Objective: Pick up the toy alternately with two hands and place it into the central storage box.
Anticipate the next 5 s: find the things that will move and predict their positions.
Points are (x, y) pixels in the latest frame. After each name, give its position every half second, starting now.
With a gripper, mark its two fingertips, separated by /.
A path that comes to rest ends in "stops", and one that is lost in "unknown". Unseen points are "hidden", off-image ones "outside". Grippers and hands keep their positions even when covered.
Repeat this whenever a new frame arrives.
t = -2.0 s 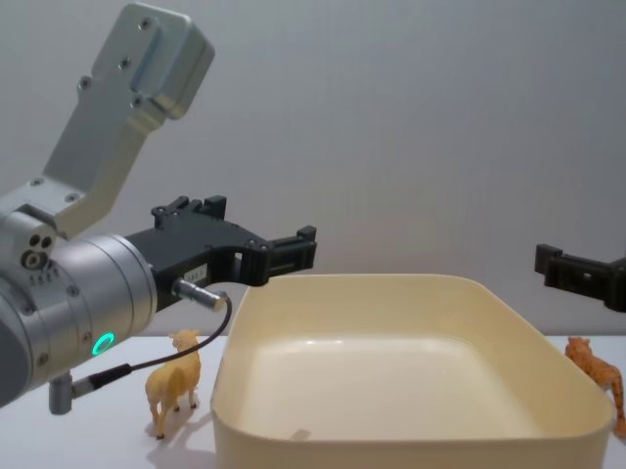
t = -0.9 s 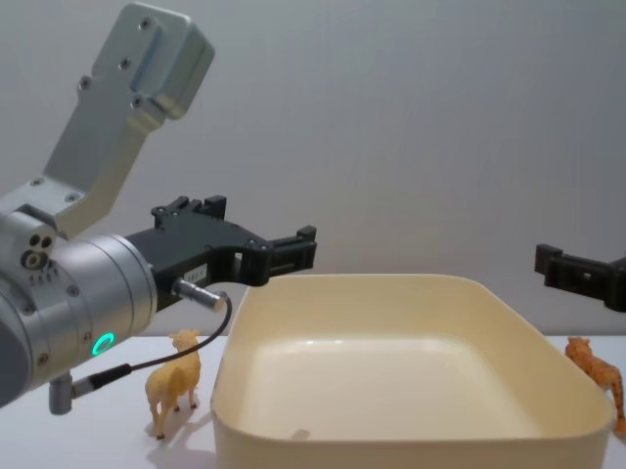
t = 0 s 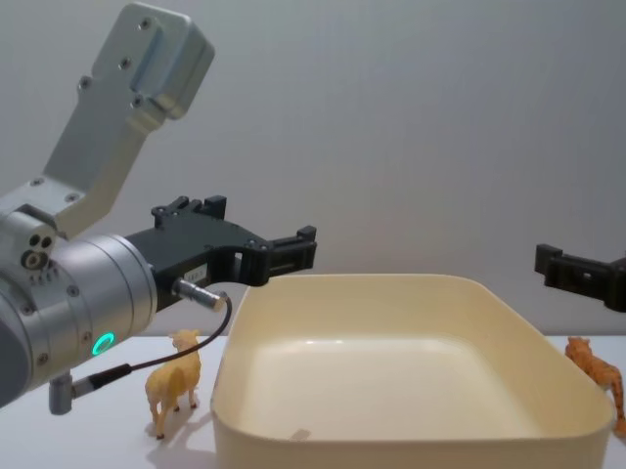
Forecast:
dark toy elephant: hidden hidden hidden hidden hidden hidden hidden hidden hidden (624, 231) (579, 212)
right gripper: (541, 259)/(624, 246) (554, 261)/(624, 248) outside outside outside outside outside outside outside outside (559, 234)/(591, 227)

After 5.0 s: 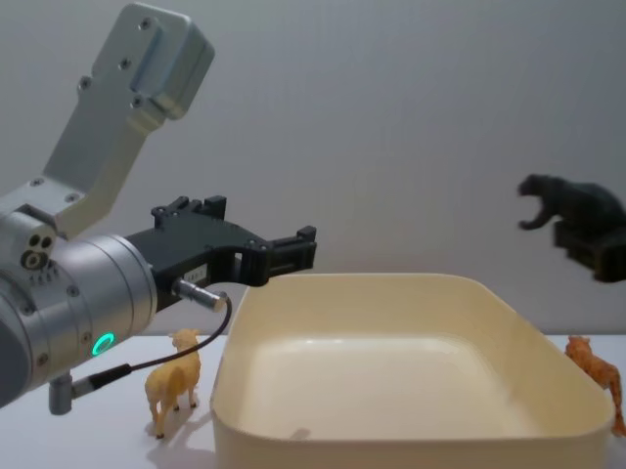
dark toy elephant: (579, 212) (450, 327) (464, 374) (469, 393) stops
orange toy tiger: (596, 379) (596, 379) (596, 379) (596, 379) (596, 379) (596, 379) (596, 379) (596, 379) (595, 379) (594, 376) (594, 366)
right gripper: (559, 234)/(591, 227) (433, 283)/(468, 272) (412, 278)/(469, 263) (470, 261)/(542, 243) outside outside outside (595, 389)/(624, 371) (592, 390)/(623, 377) (590, 390)/(619, 383) (588, 388)/(615, 380)

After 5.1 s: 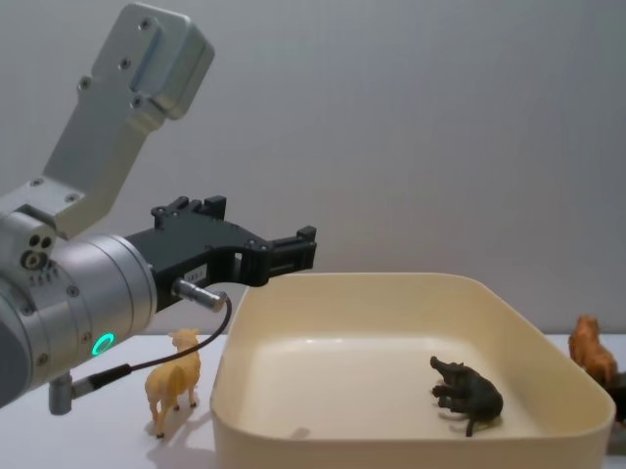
orange toy tiger: (594, 364) (586, 291) (526, 227) (406, 291) (286, 392) stops
left gripper: (309, 240)/(217, 207) (309, 240)/(217, 207) (309, 240)/(217, 207) (309, 240)/(217, 207) (309, 240)/(217, 207) (309, 240)/(217, 207) (302, 242)/(210, 210) (267, 253)/(176, 222) (232, 264)/(142, 234) (201, 319)/(114, 288) (190, 353)/(109, 321)
right gripper: (588, 388)/(614, 380) (561, 314)/(589, 308) (502, 251)/(529, 246) (424, 238)/(468, 231) (367, 233)/(434, 223) (398, 224)/(467, 215) (480, 214)/(548, 203) (512, 211)/(582, 199) (545, 208)/(616, 194) (548, 207)/(620, 193) (550, 207)/(621, 192)

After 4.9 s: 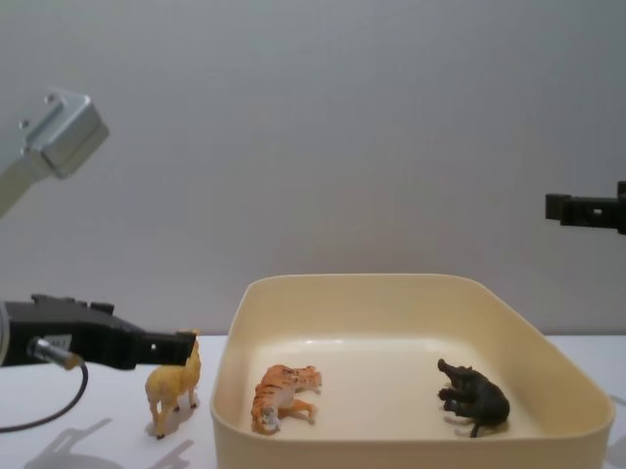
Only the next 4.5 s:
yellow toy sheep: (174, 379) (174, 379) (175, 378) (172, 375) (158, 365) (138, 287) (188, 221) (273, 228) (350, 374) (390, 395)
left gripper: (189, 346)/(107, 315) (194, 380)/(116, 349) (195, 386)/(131, 360) (190, 387)/(150, 371) (175, 377)/(135, 365) (155, 301)/(117, 288) (205, 236)/(170, 225) (292, 205)/(259, 195) (380, 198)/(333, 182) (408, 198)/(341, 173)

